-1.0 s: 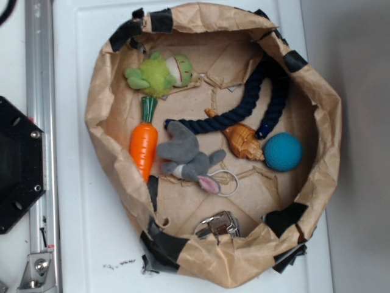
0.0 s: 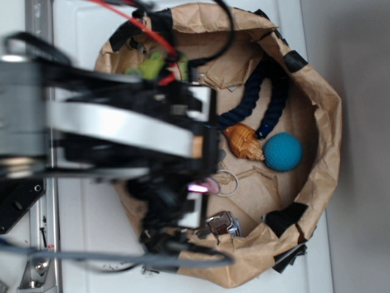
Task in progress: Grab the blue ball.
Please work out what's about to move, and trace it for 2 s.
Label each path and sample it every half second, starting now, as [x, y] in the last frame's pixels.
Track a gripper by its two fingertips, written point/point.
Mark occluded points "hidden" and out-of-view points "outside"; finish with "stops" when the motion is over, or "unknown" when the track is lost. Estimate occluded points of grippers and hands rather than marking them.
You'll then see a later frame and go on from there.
black robot gripper: [202, 103]/[195, 211] [265, 109]/[257, 193] [285, 128]/[277, 174] [272, 128]/[268, 166] [256, 119]/[251, 165]

